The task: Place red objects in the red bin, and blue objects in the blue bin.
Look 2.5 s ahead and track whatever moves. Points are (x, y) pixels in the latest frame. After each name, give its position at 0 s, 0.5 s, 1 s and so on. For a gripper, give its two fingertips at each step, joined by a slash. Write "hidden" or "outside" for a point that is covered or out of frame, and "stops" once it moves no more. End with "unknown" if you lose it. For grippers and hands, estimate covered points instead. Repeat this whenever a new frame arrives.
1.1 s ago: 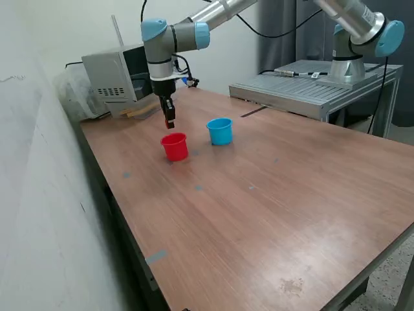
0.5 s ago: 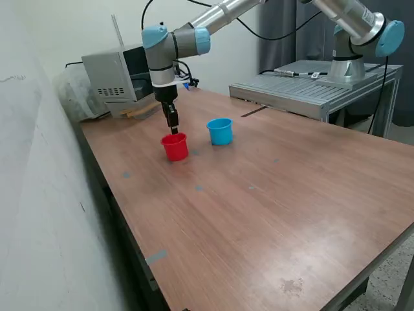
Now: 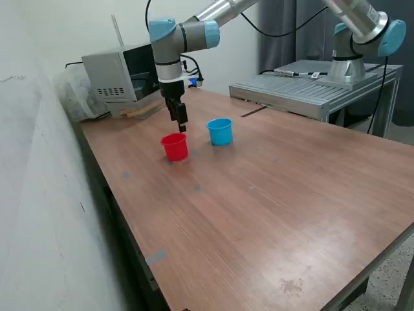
gripper: (175, 120)/(183, 131) (208, 96)/(223, 105) (241, 61)/(260, 66) (258, 31)/(278, 35) (274, 30)/(295, 32) (282, 31)/(304, 34)

